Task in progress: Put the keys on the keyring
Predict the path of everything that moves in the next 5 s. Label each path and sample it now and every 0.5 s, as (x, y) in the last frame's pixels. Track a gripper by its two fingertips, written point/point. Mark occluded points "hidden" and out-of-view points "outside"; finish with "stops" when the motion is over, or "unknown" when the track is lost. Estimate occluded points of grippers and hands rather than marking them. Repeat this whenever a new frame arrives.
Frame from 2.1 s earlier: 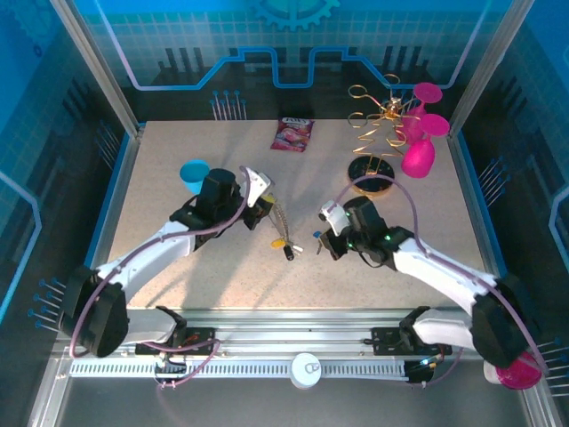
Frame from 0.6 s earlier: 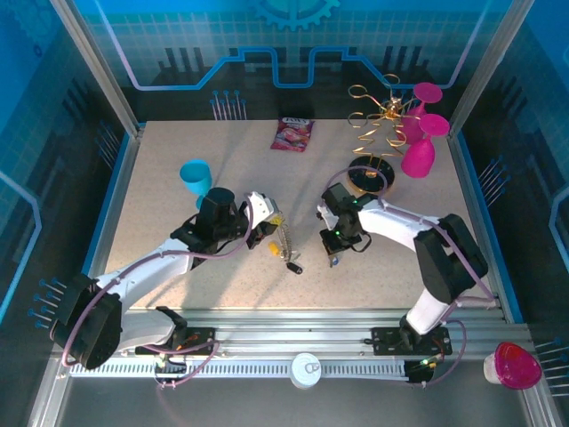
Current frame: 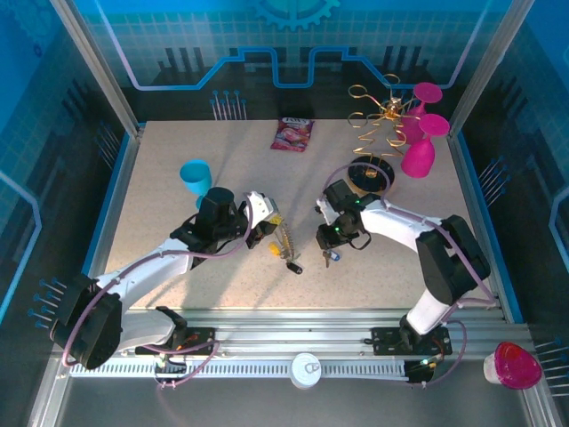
large metal keyring with keys: (284, 242) (284, 242) (284, 242) (284, 242) (284, 242) (284, 242) (284, 243) (285, 243) (287, 246) (290, 253) (290, 252)
key with blue tag: (331, 257) (331, 257) (331, 257) (331, 256) (331, 255) (331, 255) (321, 252) (307, 250) (297, 247) (292, 242) (294, 243)
robot's left gripper: (280, 220)/(280, 221) (280, 220)/(280, 221) (280, 221)/(280, 221) (280, 221)/(280, 221) (280, 221)/(280, 221) (280, 221)/(280, 221) (280, 221)/(280, 221) (284, 228)/(284, 228) (287, 237)/(287, 237) stops
robot's right gripper: (322, 244)/(330, 241) (325, 243)/(334, 243) (325, 250)/(335, 252) (327, 251)/(330, 252) (325, 249)/(329, 250) (326, 248)/(327, 248) (324, 241)/(324, 241) (309, 244)/(309, 244) (299, 246)/(300, 245) stops

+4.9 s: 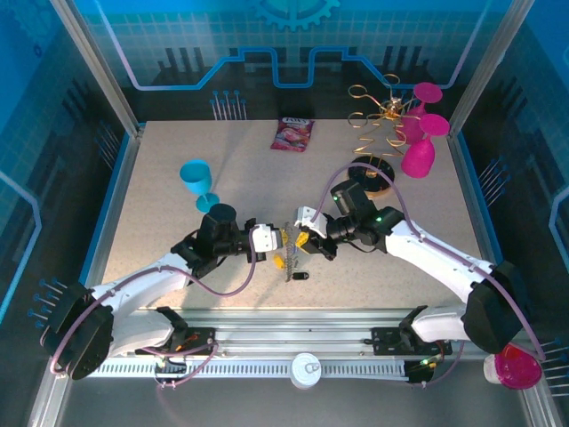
key with blue tag: (294, 244) (292, 241) (291, 240) (291, 238) (290, 237) (290, 236) (288, 232) (293, 226) (297, 232) (314, 254) (316, 252)
robot's right gripper: (298, 245)/(298, 245) (295, 242)/(295, 241) (294, 239)/(294, 239) (293, 237)/(293, 236) (293, 235)/(293, 235) (292, 234)/(292, 233) (290, 231)/(290, 231) (296, 221)/(296, 220) (300, 231)/(301, 230) (316, 248)/(317, 247) (314, 243)/(318, 237)

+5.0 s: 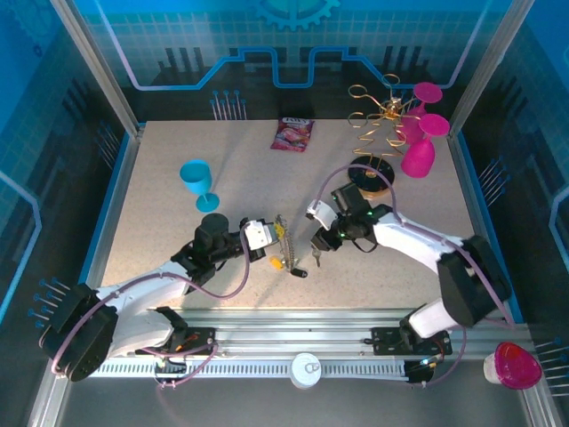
robot's right gripper: (313, 241)/(318, 236) (295, 230)/(295, 223) (289, 235)/(289, 227) (287, 231)/(287, 230) (283, 230)/(283, 229) (282, 232)/(282, 226) (318, 220)/(322, 216) (322, 239)/(328, 237) (294, 237)/(296, 229) (287, 237)/(287, 232) (286, 234)/(286, 234)

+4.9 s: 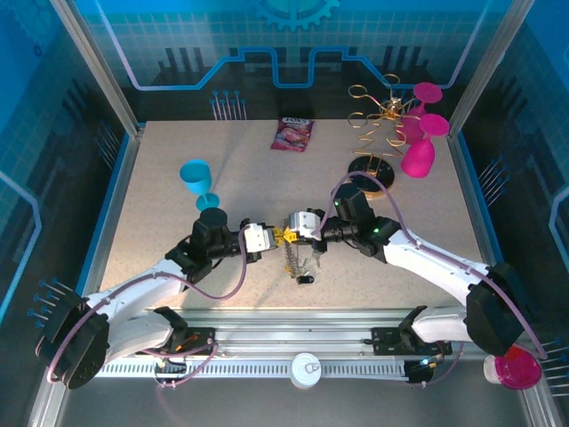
robot's right gripper: (286, 236)/(286, 235) (287, 235)/(287, 235) (288, 238)/(287, 230) (315, 226)/(321, 219) (320, 231)/(326, 227) (313, 253)/(323, 253) (314, 251)/(322, 250) (321, 249)/(321, 248) (324, 256)/(325, 256) (317, 252)/(322, 251) (318, 254)/(322, 253)

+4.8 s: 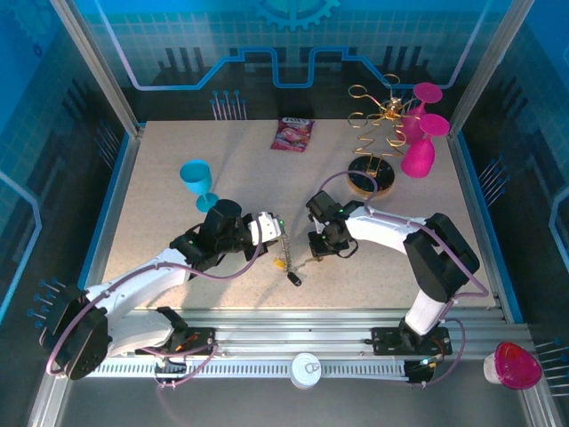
key with blue tag: (317, 254) hidden hidden (300, 250) (295, 250) (291, 247) (290, 245) (290, 243) (288, 240) (287, 232) (288, 228)
robot's right gripper: (317, 253)/(322, 252) (319, 254)/(321, 254) (317, 237)/(317, 237) (305, 250)/(305, 250) (296, 246)/(296, 245) (290, 242)/(290, 241) (290, 240)/(290, 239) (291, 236)/(291, 235) (287, 230)/(287, 229) (292, 220)/(292, 220) (296, 222)/(296, 222)

